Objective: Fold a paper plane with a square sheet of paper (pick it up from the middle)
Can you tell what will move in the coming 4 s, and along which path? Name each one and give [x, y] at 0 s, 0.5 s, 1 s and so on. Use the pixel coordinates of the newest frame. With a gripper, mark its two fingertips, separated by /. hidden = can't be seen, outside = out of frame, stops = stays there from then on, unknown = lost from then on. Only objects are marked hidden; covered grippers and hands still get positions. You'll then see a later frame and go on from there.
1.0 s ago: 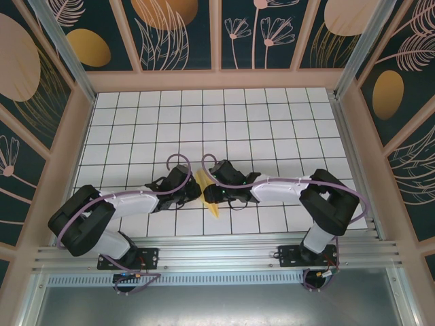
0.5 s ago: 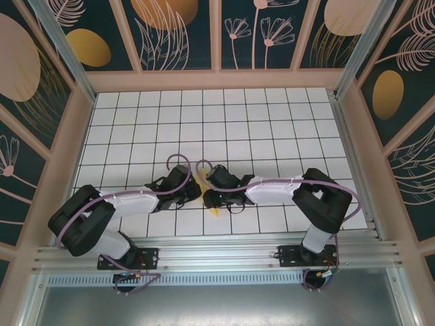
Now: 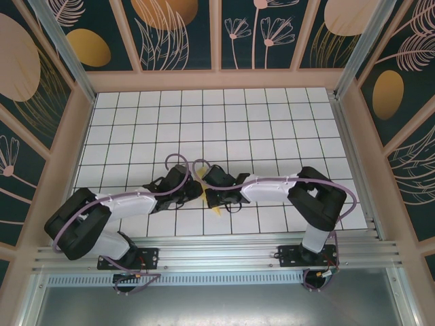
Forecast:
yellow paper plane: [209, 189] [230, 170] [228, 168] stops
robot's left gripper: [196, 191]/[200, 189] [188, 179]/[197, 174] [185, 183]/[194, 178] [185, 183]/[194, 178] [178, 182]/[190, 177] [140, 168]/[164, 159] [109, 167]/[133, 158] [112, 158]/[136, 152] [109, 152]/[133, 145]
robot's right gripper: [212, 198]/[213, 198] [233, 176]/[233, 176] [229, 175]/[231, 175] [229, 175]/[230, 175] [225, 174]/[234, 174] [263, 135]/[285, 141] [292, 153]/[314, 158] [292, 150]/[313, 152] [293, 147]/[316, 151]

